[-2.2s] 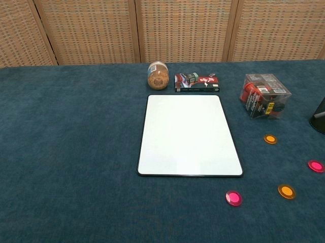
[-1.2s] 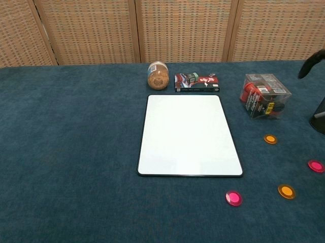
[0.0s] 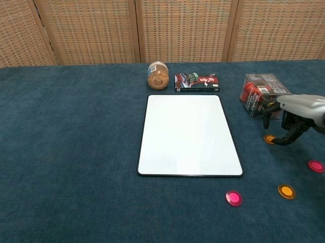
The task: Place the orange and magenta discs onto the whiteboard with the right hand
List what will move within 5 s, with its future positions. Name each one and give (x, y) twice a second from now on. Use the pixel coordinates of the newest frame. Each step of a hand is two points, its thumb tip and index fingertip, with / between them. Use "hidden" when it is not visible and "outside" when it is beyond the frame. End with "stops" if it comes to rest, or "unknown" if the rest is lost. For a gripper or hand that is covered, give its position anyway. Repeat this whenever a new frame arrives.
orange disc: (271, 139) (271, 139) (271, 139) (263, 132) (213, 112) (155, 133) (153, 147) stops
right robot hand: (273, 141)/(266, 128) (273, 144)/(266, 131) (272, 145)/(266, 133) (264, 139)/(260, 127) (214, 118)/(210, 106) (165, 135)/(159, 119) (222, 129)/(211, 110) (308, 146)/(295, 129) (321, 164)/(307, 147) (318, 173)/(304, 156) (320, 174)/(307, 159)

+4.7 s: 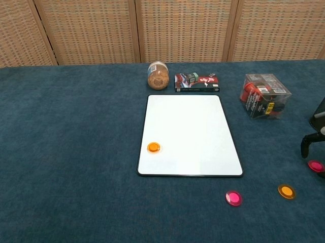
magenta disc: (316, 166) (316, 166) (307, 158) (255, 122) (204, 131) (193, 140) stops
orange disc: (287, 191) (287, 191) (287, 191) (287, 191) (287, 191) (287, 191) (287, 191) (287, 191) (287, 191) (287, 192) (282, 188)
right robot hand: (318, 174)/(304, 157) (321, 175)/(308, 160) (311, 166)/(301, 152) (258, 129)/(251, 116) (210, 129)/(199, 105) (217, 137)/(204, 110) (275, 156)/(263, 138) (298, 193)/(282, 172) (292, 200)/(277, 179) (293, 201)/(280, 182) (288, 196)/(277, 180)

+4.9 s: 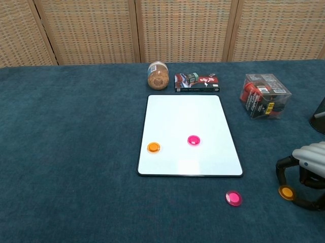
orange disc: (287, 193) (258, 166) (212, 152) (176, 158) (174, 161) stops
magenta disc: (234, 198) (234, 198) (234, 198) (234, 198) (234, 198) (234, 198) (234, 198) (234, 198) (235, 200) (235, 201) (229, 174)
right robot hand: (294, 201)/(283, 185) (264, 175)/(256, 159) (217, 161)/(212, 146) (182, 164)/(173, 144) (188, 164)/(174, 141) (221, 188)/(205, 164) (242, 210)/(224, 186) (244, 211)/(226, 188) (241, 211)/(228, 192) (238, 212)/(229, 193) (230, 183)/(224, 167)

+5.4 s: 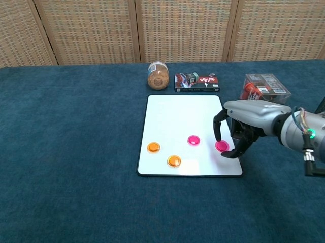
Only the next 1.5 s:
magenta disc: (222, 146) (211, 142) (211, 147) (213, 149)
right robot hand: (222, 154)/(218, 140) (210, 150)/(208, 136) (211, 155)/(209, 142) (213, 157)/(210, 143)

